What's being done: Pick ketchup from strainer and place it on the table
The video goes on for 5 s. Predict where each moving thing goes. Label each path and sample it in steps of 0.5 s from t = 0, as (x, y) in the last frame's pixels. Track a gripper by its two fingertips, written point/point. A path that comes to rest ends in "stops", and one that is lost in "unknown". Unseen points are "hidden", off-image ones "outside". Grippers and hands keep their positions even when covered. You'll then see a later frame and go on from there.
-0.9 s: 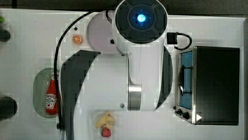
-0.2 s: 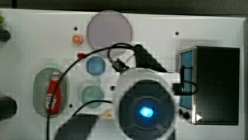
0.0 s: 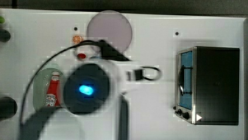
red ketchup bottle: (53, 94) (53, 94) (53, 94) (53, 94) (53, 94) (53, 94) (49, 93) (40, 83) (30, 67) hidden hidden
gripper: (121, 82)/(100, 66) (61, 83)/(38, 78) (35, 97)/(12, 98) (49, 96)/(30, 96) (60, 100)/(43, 100) (59, 101)/(47, 101) (56, 101)/(44, 100) (34, 94)/(20, 91) (35, 78)/(20, 73) (92, 58)/(79, 50) (139, 61)/(127, 53)

